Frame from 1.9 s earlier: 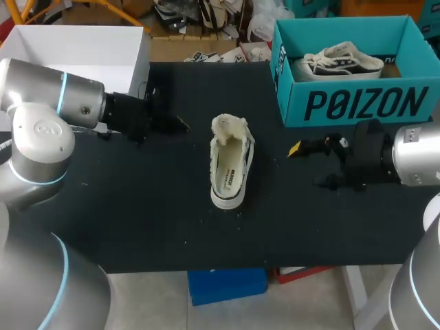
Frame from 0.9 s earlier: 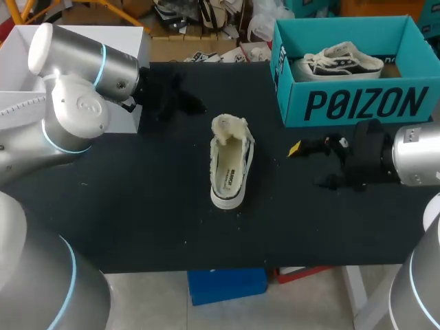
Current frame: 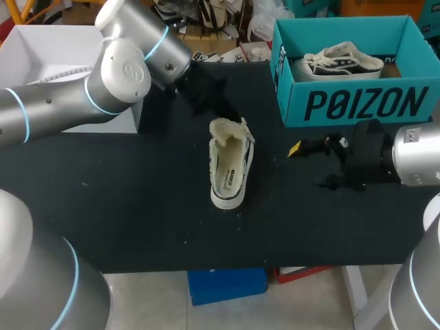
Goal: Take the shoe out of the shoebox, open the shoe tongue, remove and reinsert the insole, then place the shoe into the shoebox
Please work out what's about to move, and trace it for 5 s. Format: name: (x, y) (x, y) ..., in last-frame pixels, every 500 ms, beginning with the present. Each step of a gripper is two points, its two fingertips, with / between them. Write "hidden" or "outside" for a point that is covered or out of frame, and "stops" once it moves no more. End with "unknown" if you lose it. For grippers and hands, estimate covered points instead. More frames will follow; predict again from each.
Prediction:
robot's left gripper: (242, 122)/(242, 122) (235, 139)/(235, 139) (238, 144)/(238, 144) (241, 147)/(241, 147) (243, 154)/(243, 154) (245, 138)/(245, 138) (224, 133)/(224, 133) (217, 133)/(203, 138) (216, 147)/(201, 148) (217, 152)/(202, 153) (219, 160)/(205, 161)

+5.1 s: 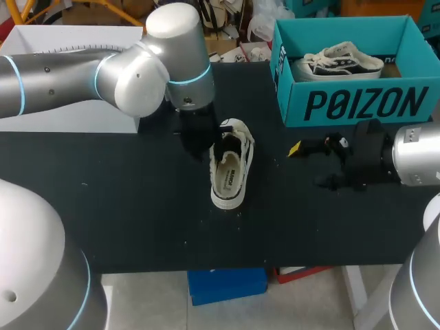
black and white sneaker: (230, 163) (230, 163) (195, 126) (161, 90) (123, 66) (80, 60) (63, 56) (57, 57) (54, 56) (55, 64) (61, 73)
robot's left gripper: (220, 160)/(206, 161) (218, 161)/(216, 161) (212, 141)/(211, 141) (167, 91)/(166, 92) (93, 68)/(92, 70) (50, 70)/(49, 72) (50, 69)/(50, 70) (42, 65)/(41, 67) (46, 62)/(46, 64) (50, 73)/(50, 75) (59, 87)/(59, 88)

